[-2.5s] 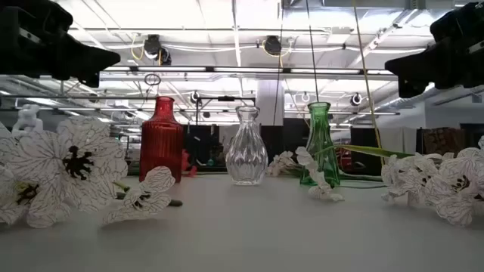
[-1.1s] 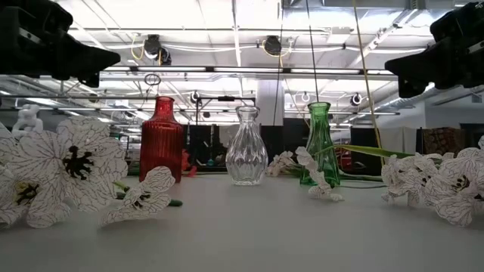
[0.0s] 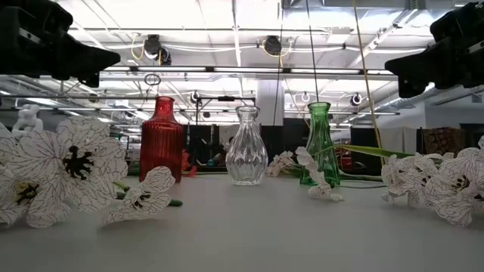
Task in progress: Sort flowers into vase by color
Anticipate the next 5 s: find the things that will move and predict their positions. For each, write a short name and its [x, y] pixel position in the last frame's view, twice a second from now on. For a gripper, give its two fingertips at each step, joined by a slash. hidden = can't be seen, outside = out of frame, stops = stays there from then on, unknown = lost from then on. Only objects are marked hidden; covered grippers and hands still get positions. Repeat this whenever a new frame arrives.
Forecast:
robot's left gripper: [118, 59]/[117, 59] [117, 59]/[117, 59] [117, 59]/[117, 59] [118, 58]/[117, 58] [121, 60]/[121, 60] [122, 63]/[122, 63] outside outside [175, 21]/[175, 21] [174, 26]/[174, 26] [173, 28]/[173, 28]
robot's right gripper: [385, 67]/[385, 67] [385, 66]/[385, 66] [385, 65]/[385, 65] [384, 27]/[384, 27] outside outside [284, 22]/[284, 22] [289, 40]/[289, 40] [312, 71]/[312, 71] [314, 128]/[317, 129] [301, 160]/[309, 162]

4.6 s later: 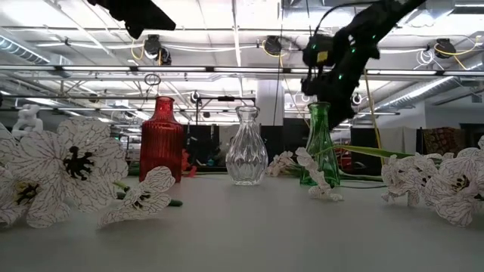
bunch of small white flowers: [312, 168] [312, 168] [311, 168] [297, 106] [288, 23] [284, 18] [260, 22] [256, 28] [239, 27] [179, 21] [168, 32]
robot's left gripper: [173, 27]/[173, 27] [173, 28]/[173, 28] [173, 28]/[173, 28] [173, 28]/[173, 28] [193, 7]/[193, 7] outside outside outside outside outside outside
robot's right gripper: [314, 138]/[317, 140] [302, 165]/[311, 166] [302, 179]/[308, 179] [283, 123]/[284, 123] outside outside outside outside outside outside outside

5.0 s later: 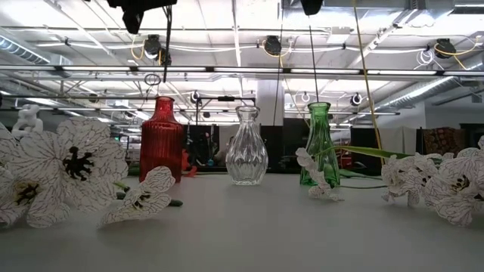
bunch of small white flowers: [168, 32] [167, 42] [174, 50] [172, 64] [172, 64] [180, 65] stops
robot's left gripper: outside [175, 31]/[175, 29] [182, 48]/[182, 47] [173, 68]/[174, 58] [150, 58]/[146, 42] [124, 45]/[115, 24] outside outside outside outside outside
robot's right gripper: outside outside outside outside outside outside outside outside/[403, 25] outside outside outside

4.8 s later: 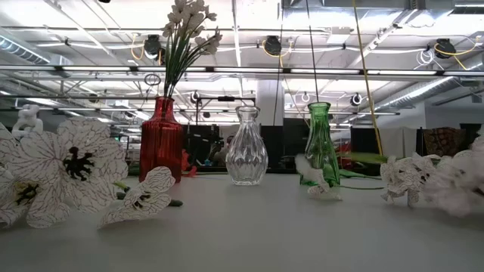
large white veined flower stem with long leaves: [428, 176] hidden hidden hidden hidden [265, 9] [270, 7] hidden hidden [148, 36] [152, 44]

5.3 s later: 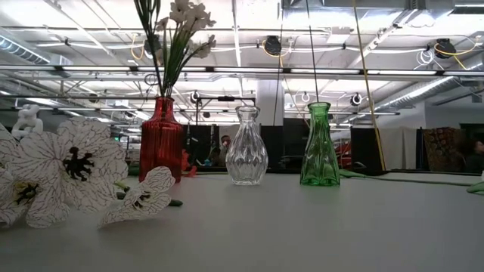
bunch of small white flowers: [178, 66] [170, 66] [146, 66] [149, 66] [153, 66] stops
large white veined flower stem with long leaves: [154, 49] [156, 56] [159, 61] stops
large white veined flower stem: [74, 175] [74, 175] [74, 175] [74, 175] [74, 175] [74, 175] [74, 175] [74, 176] [75, 177] [75, 177] [77, 139]
robot's left gripper: outside outside [169, 8]/[170, 1] [160, 12]/outside [129, 17]/outside [71, 43]/outside [31, 69]/outside [60, 129]/outside [85, 153]/[21, 165] [91, 176]/[31, 194] [75, 180]/[63, 185]

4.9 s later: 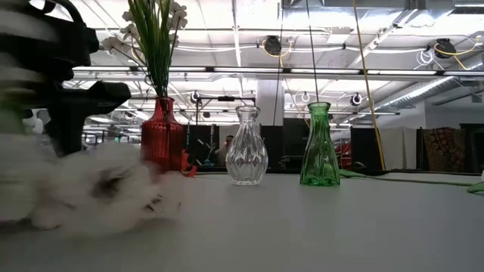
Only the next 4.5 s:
large white veined flower stem with long leaves: [157, 63] [157, 63] [157, 63] [157, 63] [157, 63] [157, 63] [157, 63] [159, 63] [165, 63] [170, 64]
large white veined flower stem: [68, 170] [113, 15] hidden hidden hidden [160, 11] [168, 16] [183, 29] [190, 41] [188, 49]
robot's left gripper: [77, 187]/[50, 196] [62, 64]/[55, 63] outside outside outside outside outside outside outside outside

